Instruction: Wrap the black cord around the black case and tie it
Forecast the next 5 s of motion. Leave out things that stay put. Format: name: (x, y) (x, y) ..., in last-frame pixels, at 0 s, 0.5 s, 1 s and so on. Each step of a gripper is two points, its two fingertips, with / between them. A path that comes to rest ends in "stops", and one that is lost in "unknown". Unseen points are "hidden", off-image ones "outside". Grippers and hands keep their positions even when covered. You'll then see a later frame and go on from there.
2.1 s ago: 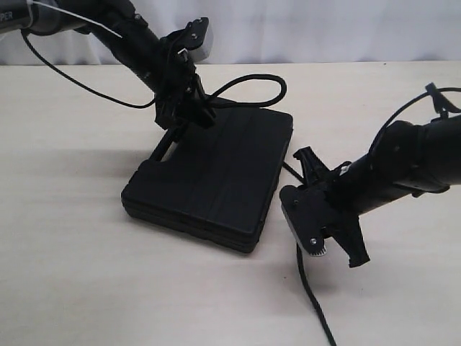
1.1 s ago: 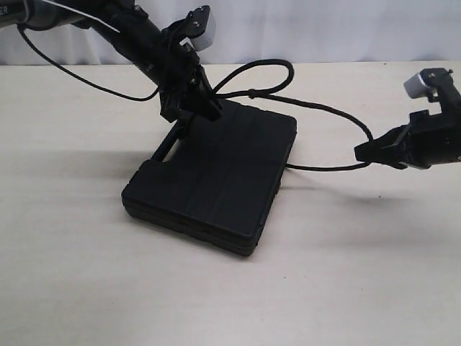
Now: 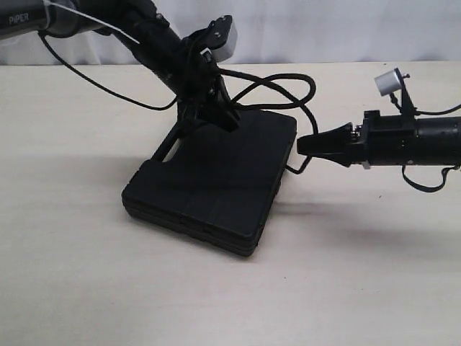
black cord: (261, 107) (269, 109) (268, 107) (269, 107) (269, 107) (274, 116) (279, 124) (284, 126) (292, 125) (298, 124) (300, 123)
robot's left gripper: (237, 123)/(236, 129) (234, 119)/(242, 137) (175, 10)/(199, 21) (214, 43)/(235, 50) (226, 62)/(234, 64) (258, 12)/(259, 12) outside outside (222, 72)/(240, 79) (140, 146)/(168, 148) (166, 162)/(175, 161)
robot's right gripper: (299, 148)/(300, 148) (288, 136)/(289, 136) (288, 136)/(289, 136) (288, 134)/(289, 134) (288, 134)/(289, 134) (332, 117)/(345, 117) (304, 121)/(322, 107) (291, 114)/(294, 112) (330, 98)/(332, 98) (333, 107)/(336, 106) (339, 106)/(341, 106)

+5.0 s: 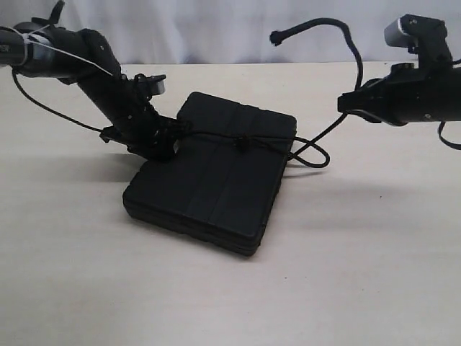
black plastic case: (210, 174) (184, 165) (178, 158) (184, 152) (190, 146) stops
black cord: (300, 123) (302, 151) (301, 156) (299, 146) (298, 135) (297, 131) stops
robot's left gripper: (166, 162)/(175, 161) (121, 140)/(131, 137) (133, 143)/(143, 140) (139, 134)/(149, 130) (139, 138)/(160, 131) (141, 86)/(144, 86) (128, 119)/(128, 119) (27, 96)/(28, 96) (22, 100)/(22, 100) outside outside
robot's right gripper: (339, 106)/(341, 106) (444, 134)/(446, 135) outside outside (455, 155)/outside (424, 94)/(435, 95) (424, 214)/(427, 213) (446, 112)/(450, 109) (454, 118)/(459, 117) outside outside

